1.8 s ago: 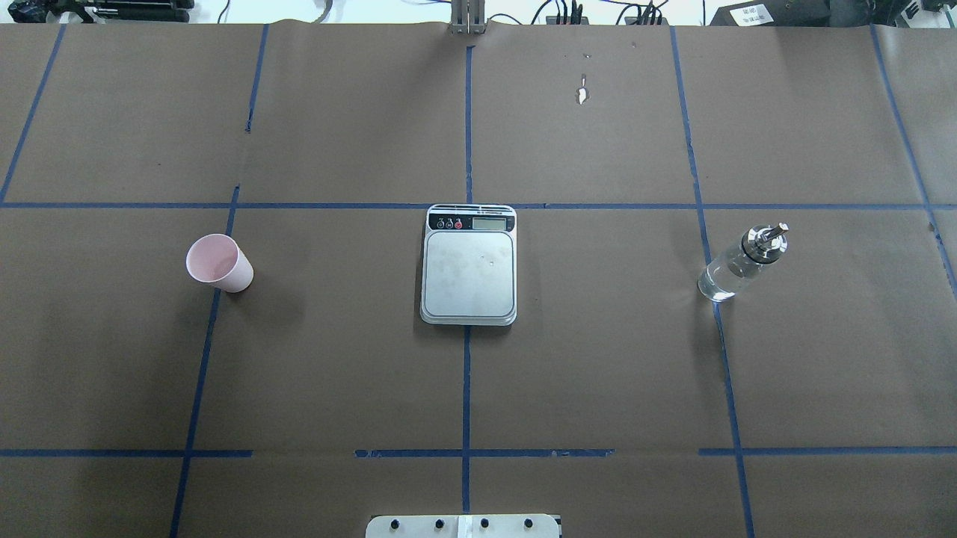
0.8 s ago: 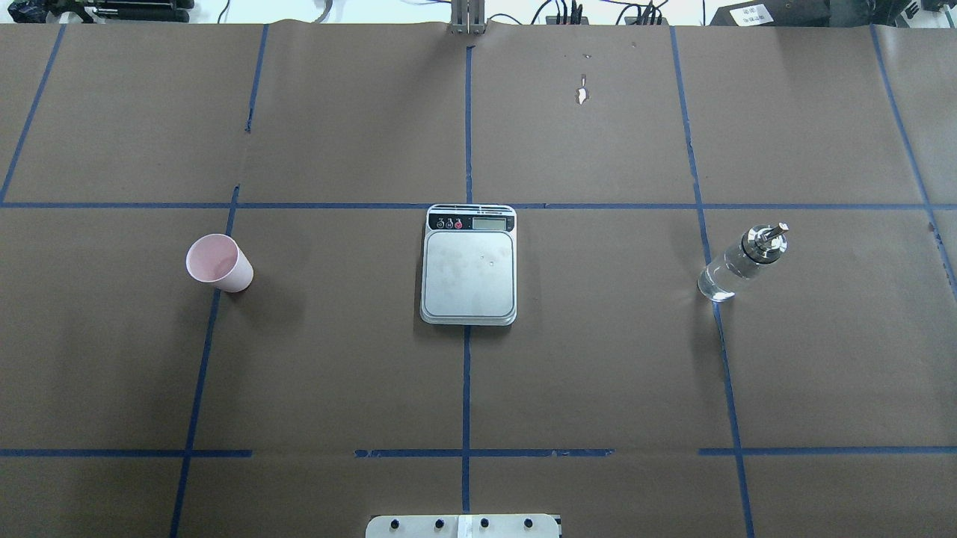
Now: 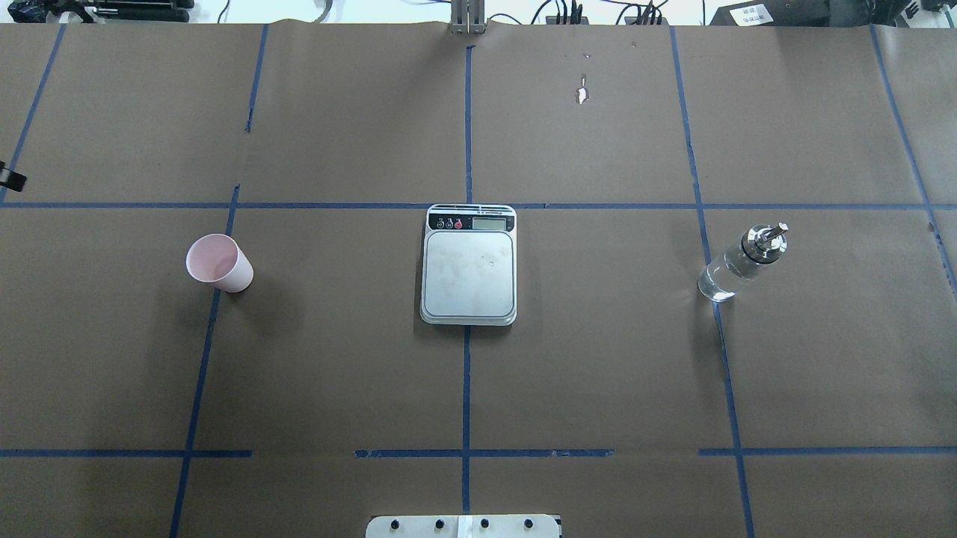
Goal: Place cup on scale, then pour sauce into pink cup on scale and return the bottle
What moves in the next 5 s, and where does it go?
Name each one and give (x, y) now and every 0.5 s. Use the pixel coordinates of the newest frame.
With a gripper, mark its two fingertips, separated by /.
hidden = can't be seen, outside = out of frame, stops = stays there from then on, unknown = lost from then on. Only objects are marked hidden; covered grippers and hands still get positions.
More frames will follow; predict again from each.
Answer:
pink cup: (220, 263) (220, 263) (220, 263) (220, 263) (223, 262) (260, 249) (298, 237) (380, 248) (459, 262) (470, 263) (472, 265)
robot's left gripper: outside/(25, 187) (115, 218)/(164, 226) (169, 239)/(221, 247) (160, 247)/(210, 256) (170, 258)/(211, 265) (203, 259)/(206, 260) (263, 237)/(265, 237) (374, 258)/(376, 257) (437, 263)/(439, 263) (442, 268)/(444, 268) (444, 268)/(446, 268)
robot's right gripper: outside (954, 212)/outside stops

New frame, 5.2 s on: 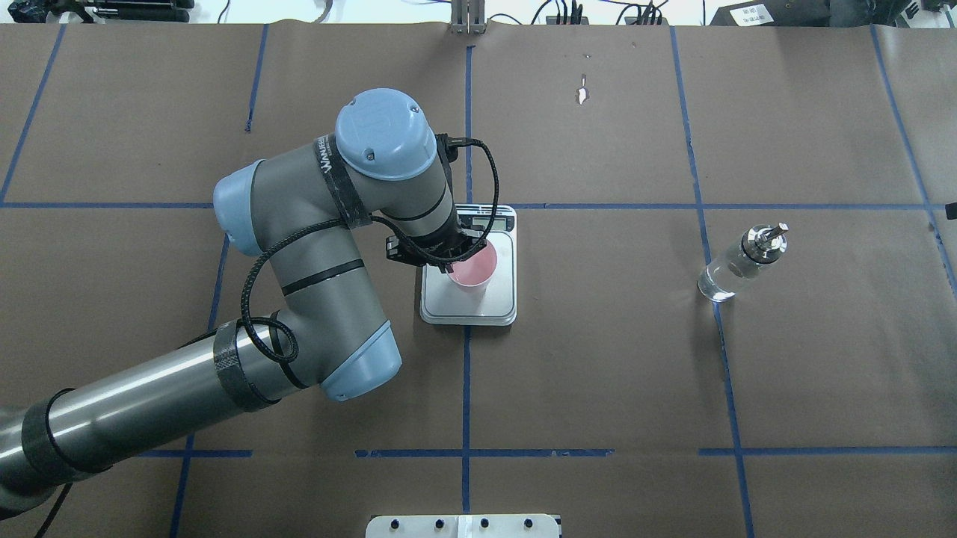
robot's left gripper: (445, 267)/(447, 267) (444, 263)/(446, 263) (443, 260)/(446, 259) (432, 255)/(459, 252) (389, 223)/(421, 219) (369, 209)/(402, 204) (363, 201)/(397, 195) (361, 198)/(396, 192) (361, 199)/(398, 193) (359, 199)/(396, 193) (348, 198)/(389, 191)
robot's right gripper: (948, 213)/outside (948, 214)/outside (948, 216)/outside (944, 219)/outside (897, 230)/(935, 228) (815, 284)/(845, 283) (736, 327)/(769, 324) (718, 337)/(756, 333) (740, 331)/(783, 324) (733, 322)/(780, 313) (719, 309)/(771, 299)

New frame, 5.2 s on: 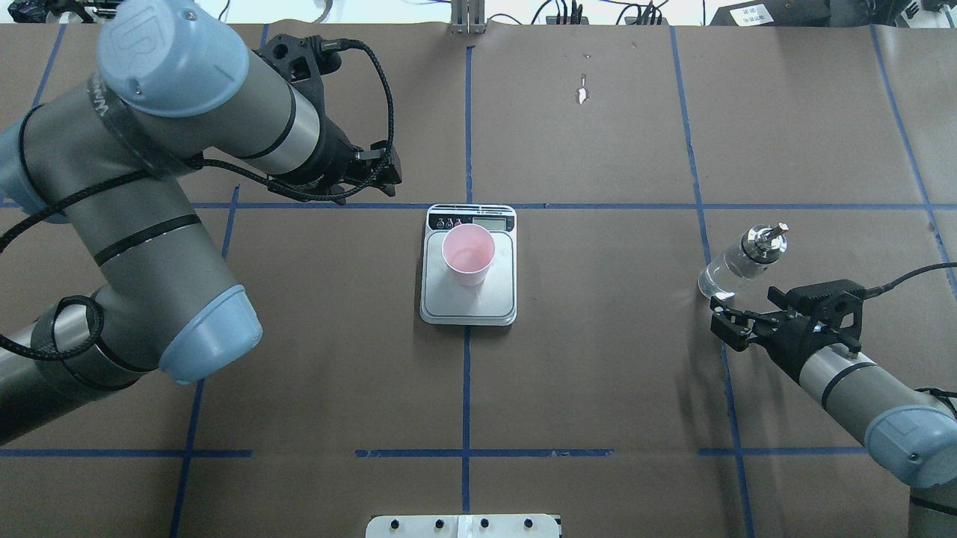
clear glass bottle with metal spout: (740, 265) (740, 265) (740, 265) (740, 264) (739, 263) (740, 263) (735, 255) (721, 236) (707, 217) (682, 199) (638, 190)
robot's left gripper: (345, 197)/(389, 190) (341, 196)/(387, 188) (341, 195)/(386, 187) (340, 195)/(386, 187) (340, 194)/(385, 185) (339, 193)/(385, 185) (336, 193)/(382, 185) (333, 189)/(379, 180) (329, 185)/(375, 176) (282, 174)/(330, 172) (195, 155)/(243, 162)
robot's right gripper: (713, 300)/(766, 291) (709, 285)/(764, 277) (712, 277)/(768, 270) (705, 266)/(761, 261) (711, 262)/(767, 257) (710, 259)/(765, 255) (706, 256)/(758, 252) (712, 251)/(751, 248) (699, 219)/(740, 215) (655, 192)/(699, 186) (611, 200)/(654, 188)

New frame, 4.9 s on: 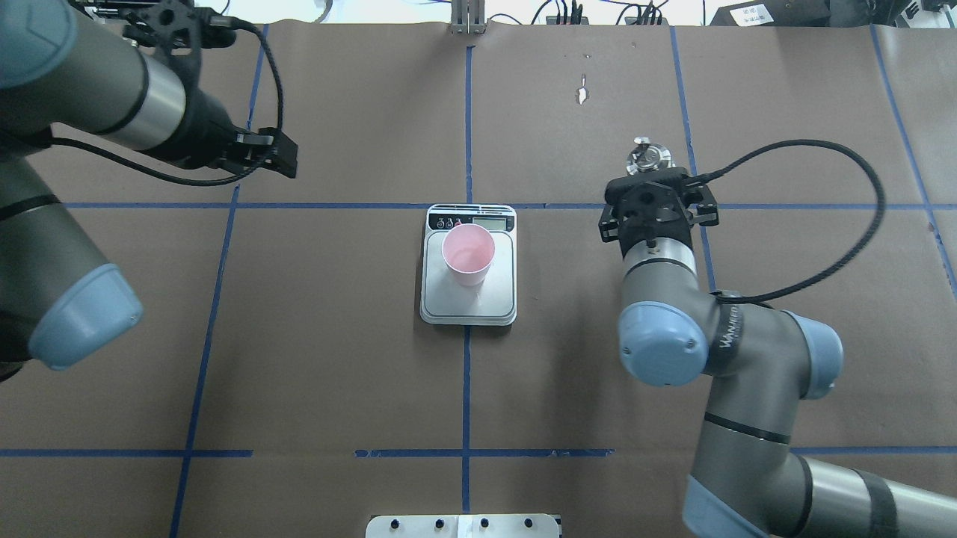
clear glass bottle with metal spout: (644, 187) (614, 204) (599, 206) (594, 204) (592, 200) (589, 199) (584, 200) (577, 201) (572, 204) (569, 207) (565, 207)
robot's left gripper: (211, 159)/(259, 165) (178, 150)/(226, 159) (180, 153)/(228, 161) stops
robot's right gripper: (618, 195)/(662, 185) (598, 209)/(638, 193) (582, 208)/(621, 191) (579, 203)/(618, 186) (580, 200)/(618, 183) (583, 201)/(616, 178) (576, 198)/(605, 176) (569, 199)/(596, 176) (572, 205)/(595, 180) (567, 207)/(588, 181) (564, 207)/(581, 181)

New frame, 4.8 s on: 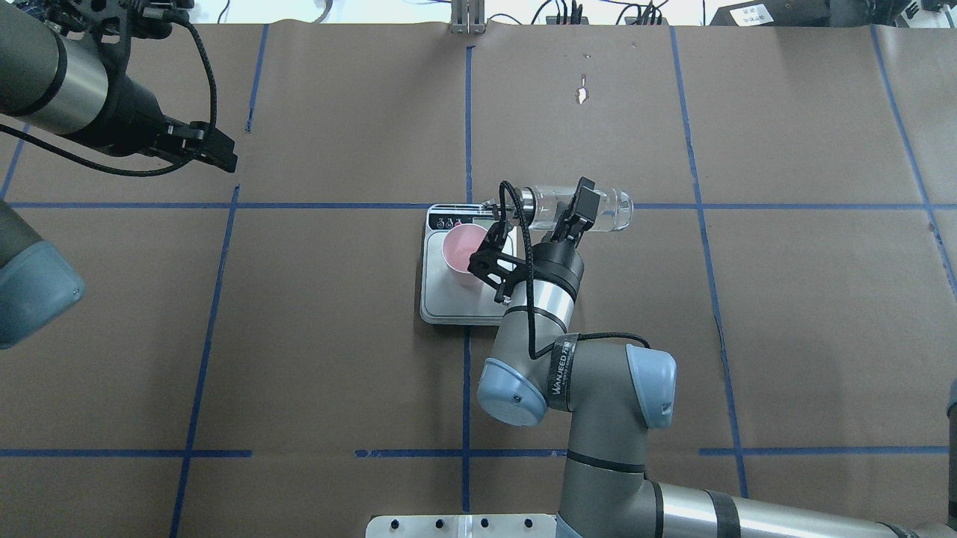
clear glass bottle with metal spout: (567, 208) (564, 206) (564, 201) (568, 196) (571, 193) (572, 191) (574, 188) (576, 195) (571, 210) (567, 216) (574, 210)
robot's right gripper: (566, 208)/(585, 182) (563, 204)/(577, 178) (568, 198)/(575, 171) (574, 192)/(574, 165) (578, 191)/(576, 165) (581, 190)/(578, 164) (579, 187)/(579, 160) (575, 194)/(586, 168) (566, 213)/(589, 189) (545, 225)/(581, 205) (547, 216)/(587, 202)

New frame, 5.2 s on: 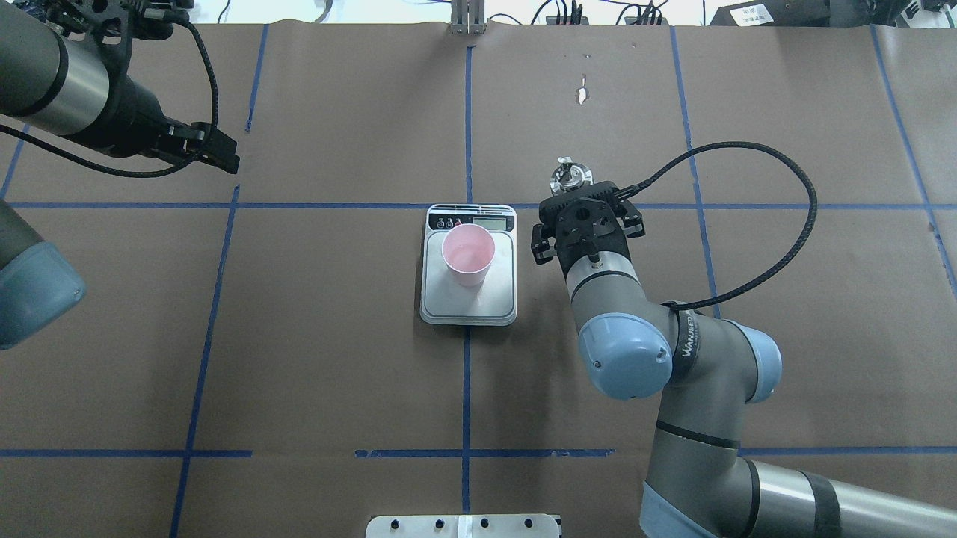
clear glass bottle with metal spout: (576, 208) (633, 223) (688, 238) (698, 243) (708, 249) (712, 250) (716, 252) (717, 255) (718, 258) stops
robot's right gripper: (556, 211)/(597, 199) (619, 218)/(661, 212) (661, 234)/(701, 234) (680, 227)/(720, 228) (679, 240)/(719, 242) (684, 242)/(723, 244) (690, 243)/(729, 245) (692, 246)/(731, 248) (690, 249)/(731, 251) (682, 256)/(739, 259) (691, 280)/(749, 280)

